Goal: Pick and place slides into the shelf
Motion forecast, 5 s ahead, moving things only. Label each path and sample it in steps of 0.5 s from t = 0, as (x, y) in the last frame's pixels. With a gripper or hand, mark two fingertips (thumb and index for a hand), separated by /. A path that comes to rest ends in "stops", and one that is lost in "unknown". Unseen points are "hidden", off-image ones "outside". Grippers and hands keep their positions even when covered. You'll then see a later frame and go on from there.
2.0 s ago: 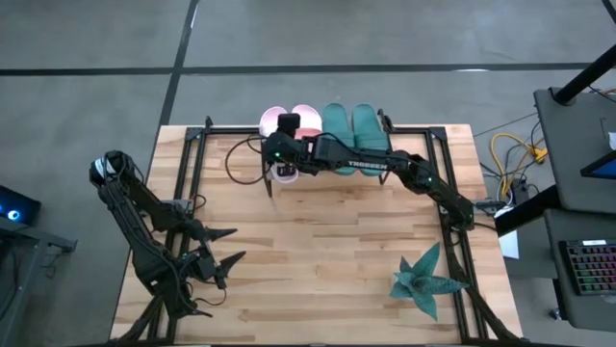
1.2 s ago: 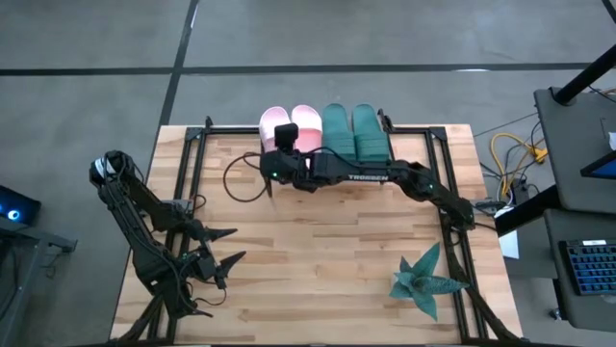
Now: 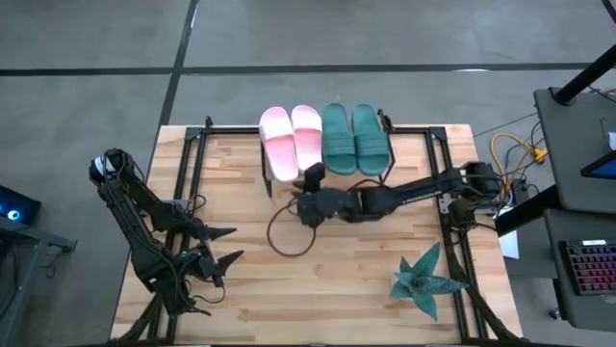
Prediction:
robot's right gripper: (290, 195)/(289, 188) (293, 193)/(292, 178) (291, 186)/(289, 175) (293, 181)/(292, 172) (291, 176)/(291, 176) (292, 174)/(292, 174) (295, 172)/(295, 172) (290, 174)/(290, 174) (291, 166)/(291, 166) (291, 174)/(291, 174) (286, 162)/(286, 159)

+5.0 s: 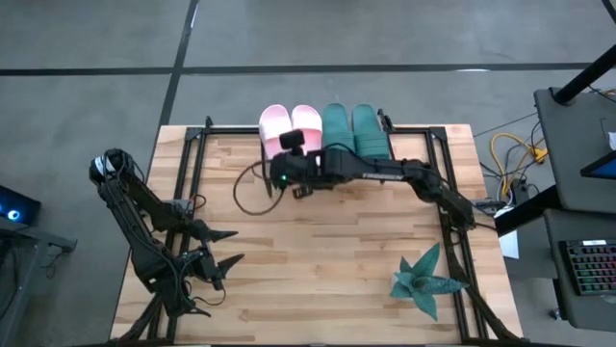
robot's right gripper: (286, 162)/(286, 159) (275, 153)/(271, 141) (277, 137)/(273, 127) (277, 128)/(276, 128) (283, 124)/(283, 124) (282, 130)/(282, 130) (286, 133)/(286, 133) (286, 135)/(284, 131) (281, 138)/(279, 130) (274, 114)/(274, 114) (276, 119)/(277, 119)

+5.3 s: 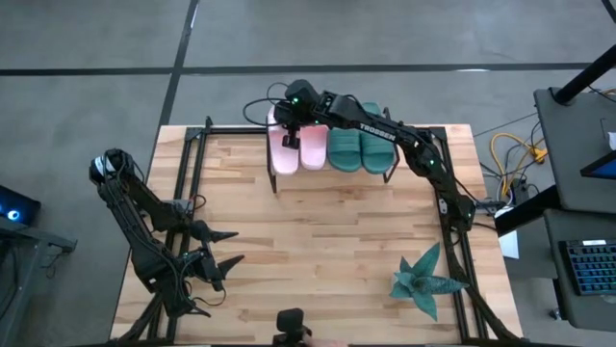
human hand: (297, 345)/(304, 336) (301, 344)/(311, 333) (303, 343)/(313, 332) (305, 343)/(314, 330) (305, 343)/(314, 331) (304, 343)/(314, 332) (304, 337)/(315, 324) (304, 331)/(316, 316) (303, 325)/(318, 308) stops
robot's right gripper: (277, 121)/(277, 121) (281, 120)/(281, 120) (284, 123)/(284, 123) (285, 123)/(285, 123) (287, 126)/(287, 126) (285, 124)/(285, 124) (282, 121)/(283, 115) (283, 104)/(284, 100) (287, 103)/(287, 103) (290, 105)/(290, 105) (292, 109)/(292, 109)

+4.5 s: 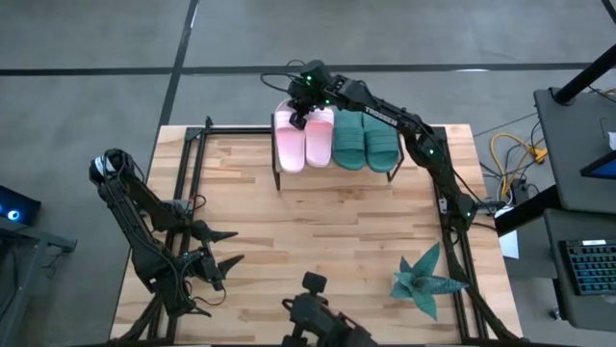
human hand: (305, 323)/(321, 307) (305, 324)/(321, 307) (305, 325)/(321, 308) (307, 335)/(317, 324) outside outside outside outside outside outside outside
robot's left gripper: (238, 235)/(243, 255) (238, 235)/(243, 255) (238, 235)/(243, 255) (238, 235)/(243, 255) (238, 235)/(243, 255) (238, 235)/(243, 255) (238, 235)/(243, 255) (238, 235)/(243, 255) (234, 227)/(244, 247) (258, 214)/(263, 239) (276, 171)/(278, 194)
robot's right gripper: (290, 105)/(290, 105) (292, 109)/(292, 109) (290, 106)/(291, 105) (286, 102)/(289, 95) (281, 128)/(281, 128) (281, 135)/(281, 135) (281, 135)/(281, 135) (282, 141)/(282, 139) (304, 193)/(304, 192) (350, 195)/(350, 195) (366, 195)/(366, 195)

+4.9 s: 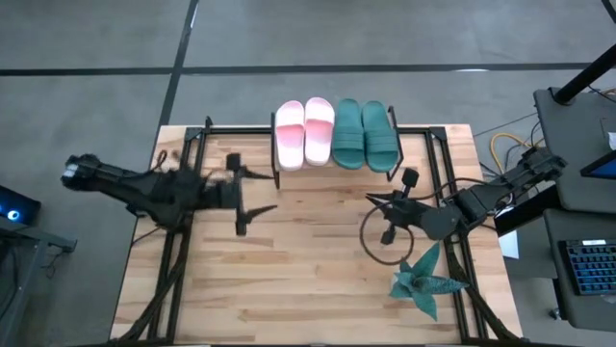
robot's left gripper: (272, 178)/(275, 204) (261, 170)/(261, 171) (242, 191)/(242, 191) (240, 201)/(240, 201) (239, 201)/(239, 201) (240, 203)/(240, 203) (240, 211)/(240, 211) (244, 203)/(244, 203) stops
robot's right gripper: (365, 195)/(365, 195) (365, 202)/(365, 202) (365, 204)/(365, 203) (372, 206)/(372, 205) (377, 204)/(377, 204) (383, 203)/(383, 203) (391, 207)/(391, 207) stops

